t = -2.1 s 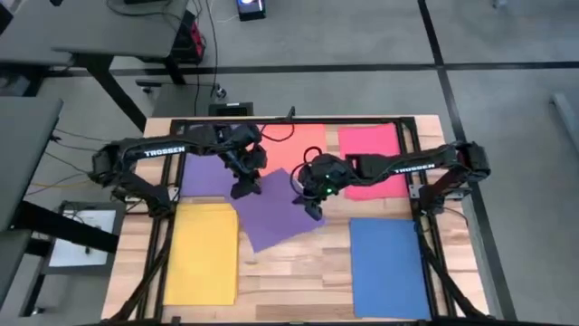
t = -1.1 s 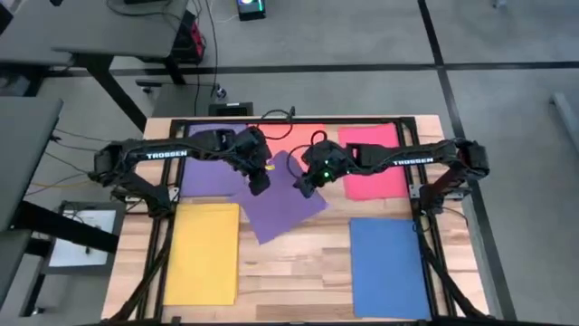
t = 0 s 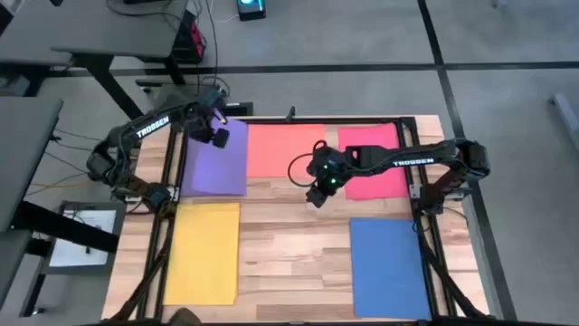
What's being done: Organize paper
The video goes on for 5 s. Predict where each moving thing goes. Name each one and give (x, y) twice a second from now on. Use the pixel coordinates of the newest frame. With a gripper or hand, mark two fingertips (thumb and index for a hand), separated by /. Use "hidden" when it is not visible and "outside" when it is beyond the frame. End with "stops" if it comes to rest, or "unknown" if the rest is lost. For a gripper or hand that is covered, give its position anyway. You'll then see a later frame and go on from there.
left gripper: (217, 123)/(219, 120) (209, 121)/(211, 118) (210, 127)/(212, 125) (206, 125)/(208, 122) (204, 126)/(206, 123) (202, 133)/(214, 126) (202, 139)/(222, 130) (208, 149)/(227, 141) (219, 169)/(234, 163) (230, 189)/(242, 185) (236, 194)/(248, 189)

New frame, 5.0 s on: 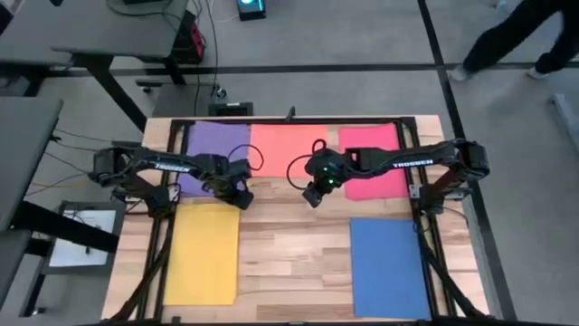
left gripper: (236, 194)/(248, 189) (237, 191)/(251, 186) (246, 192)/(260, 187) (251, 193)/(259, 192) (254, 190)/(260, 190) (255, 187)/(261, 187) (255, 172)/(260, 172) (246, 150)/(249, 148) (246, 154)/(249, 152) (241, 151)/(245, 149) (246, 145)/(249, 143)
right gripper: (302, 195)/(308, 184) (302, 195)/(308, 184) (302, 195)/(308, 184) (302, 195)/(308, 184) (302, 195)/(308, 184) (302, 195)/(308, 185) (302, 195)/(308, 185) (303, 189)/(305, 184) (301, 176)/(303, 172) stops
passerby's hand: outside (496, 30)/(487, 31) (537, 123)/(525, 129) outside outside outside outside outside outside outside outside

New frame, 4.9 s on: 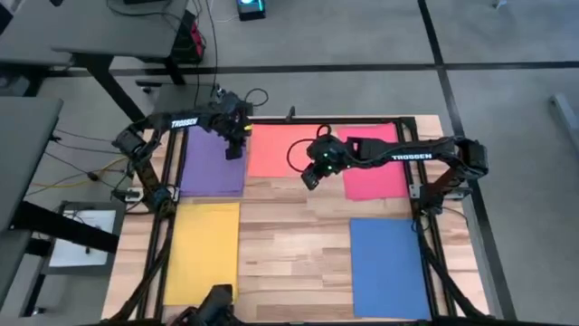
left gripper: (242, 148)/(246, 146) (259, 134)/(259, 131) (249, 153)/(249, 150) (240, 173)/(240, 169) (241, 185)/(241, 181) (250, 192)/(250, 189) (240, 199)/(240, 196) (232, 201)/(232, 198) (228, 188)/(228, 185) stops
right gripper: (300, 176)/(302, 172) (300, 161)/(301, 158) (328, 180)/(328, 177) (355, 199)/(356, 197) stops

